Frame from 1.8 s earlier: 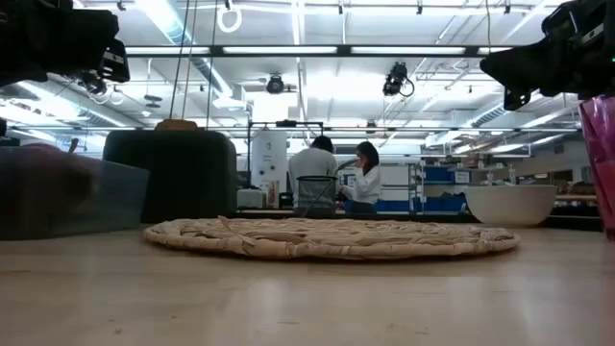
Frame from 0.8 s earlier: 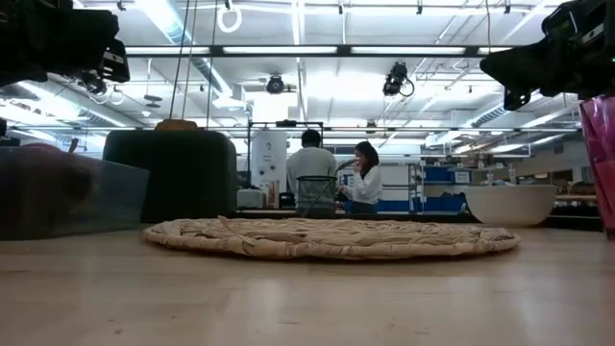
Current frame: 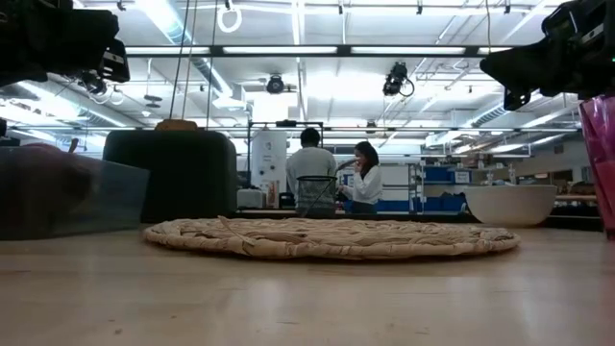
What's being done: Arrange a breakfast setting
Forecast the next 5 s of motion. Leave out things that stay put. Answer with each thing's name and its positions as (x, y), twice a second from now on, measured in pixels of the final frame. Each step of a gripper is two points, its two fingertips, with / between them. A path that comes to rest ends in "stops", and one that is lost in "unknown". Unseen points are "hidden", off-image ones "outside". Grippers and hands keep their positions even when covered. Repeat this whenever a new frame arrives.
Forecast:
robot's left gripper: (117, 22)/(108, 18) (117, 22)/(109, 18) (117, 22)/(109, 17) outside outside outside outside (205, 11)/outside (168, 123)/(180, 110) (187, 110)/(199, 98) (187, 109)/(198, 97)
robot's right gripper: (481, 62)/(476, 67) (481, 62)/(476, 67) (481, 61)/(476, 66) (479, 45)/(475, 50) outside/(470, 2) outside (452, 94)/(458, 95) (443, 110)/(458, 113) (432, 103)/(445, 107) (474, 167)/(489, 167) (480, 205)/(491, 203)

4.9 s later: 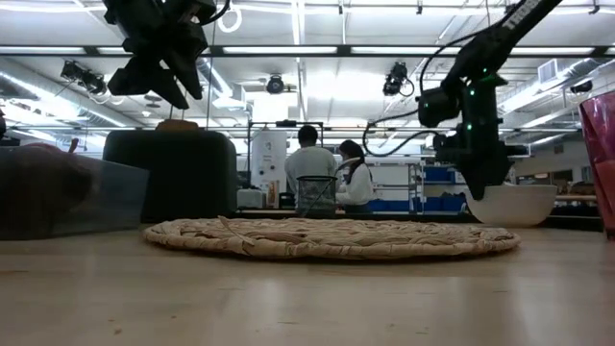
white bowl: (510, 205) (474, 171) (438, 137) (395, 153) (352, 168) (329, 180) (335, 185) stops
robot's left gripper: (187, 109)/(198, 97) (187, 109)/(198, 97) (185, 90)/(194, 76) (186, 75)/(193, 60) (187, 67)/(194, 51) (188, 64)/(195, 47) (191, 62)/(197, 45) (193, 60)/(199, 43) (206, 37)/(211, 18) outside outside
robot's right gripper: (478, 201)/(491, 199) (483, 197)/(483, 197) (428, 128)/(428, 128) (385, 121)/(385, 121) (357, 175)/(357, 175) (358, 179)/(356, 179) (369, 184)/(366, 183) (377, 172)/(360, 170) (410, 56)/(397, 75) outside outside

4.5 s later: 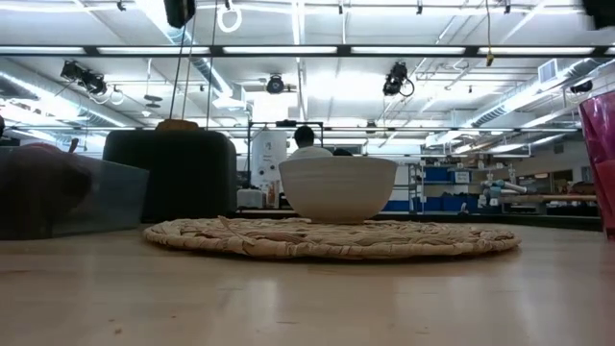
blue plate: hidden hidden hidden hidden (464, 26) (224, 60) (213, 171) (205, 195) (209, 204) stops
robot's right gripper: outside outside outside outside outside (317, 61)/(315, 61) (320, 178)/(318, 177) (326, 181)/(308, 174) (329, 84)/(309, 82) outside/(467, 7) (587, 50)/(606, 57)

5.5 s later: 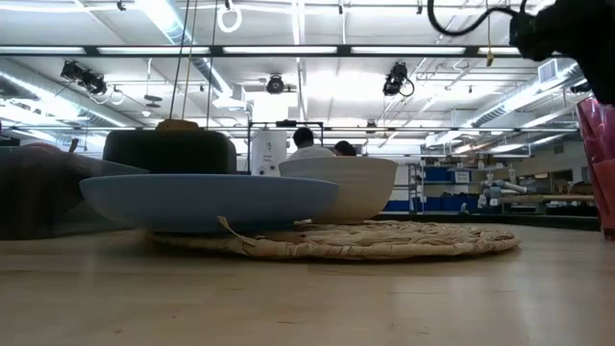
pink faceted cup: (607, 166) (603, 167) (512, 149) (417, 166) (396, 181) (393, 179) stops
robot's right gripper: (613, 107)/outside (613, 123)/(613, 123) (493, 106)/(493, 106) (424, 147)/(423, 147) (407, 156)/(407, 156) (404, 153)/(403, 153) (403, 152)/(396, 152) (400, 128)/(393, 128) (366, 91)/(379, 103) (345, 148)/(358, 163) (343, 149)/(350, 157)

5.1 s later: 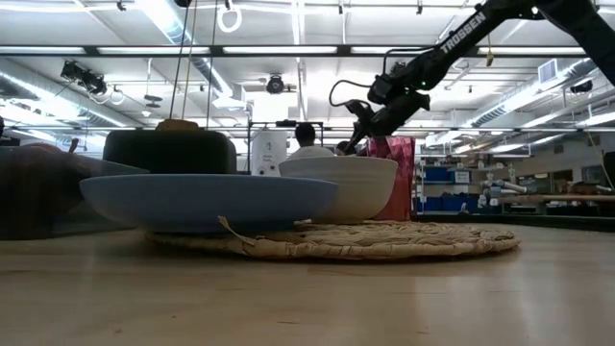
white bowl: (338, 188) (338, 188) (338, 188) (338, 188) (338, 188) (338, 188) (338, 188) (338, 188) (338, 188) (327, 189) (324, 189)
blue plate: (209, 203) (209, 203) (209, 203) (209, 203) (209, 203) (209, 203) (209, 203) (209, 203) (209, 203) (196, 203) (193, 203)
metal spoon: hidden hidden (327, 160) (326, 102) (404, 38) (515, 44) (522, 106) (509, 178) (496, 211) (476, 208) (455, 209)
round woven placemat: (332, 237) (332, 237) (332, 237) (332, 237) (332, 237) (332, 237) (332, 237) (332, 237) (332, 237) (318, 237) (313, 236)
robot's right gripper: (343, 150)/(349, 158) (341, 149)/(342, 150) (336, 121)/(336, 122) (340, 56)/(340, 56) outside outside (476, 60)/(477, 60) (468, 138)/(469, 138) (446, 187)/(447, 187) (434, 180)/(436, 180) (461, 145)/(462, 145)

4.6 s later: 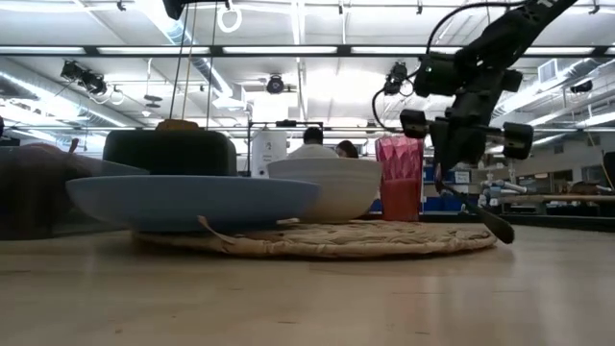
white bowl: (325, 189) (324, 189) (323, 189) (322, 189) (322, 189) (322, 189) (330, 190) (363, 190) stops
blue plate: (193, 203) (193, 203) (192, 203) (191, 203) (191, 203) (192, 203) (205, 203) (257, 204) stops
metal spoon: (471, 206) (451, 210) (432, 214) (413, 218) (411, 219) (412, 219) (421, 219) (457, 220) stops
round woven placemat: (314, 236) (313, 236) (311, 236) (309, 236) (309, 236) (310, 236) (323, 237) (369, 238) stops
robot's left gripper: outside outside outside outside outside outside outside (175, 37)/(181, 22) (116, 86)/(126, 75) (68, 133)/(48, 124) (68, 163)/(49, 158)
robot's right gripper: (433, 174)/(434, 175) (455, 147)/(456, 147) (437, 180)/(437, 180) (423, 184)/(432, 191) (406, 154)/(418, 171) (422, 202)/(428, 208) (455, 231)/(452, 232) (495, 232)/(489, 232) (478, 164)/(471, 169) (455, 45)/(448, 57) (454, 55)/(448, 68)

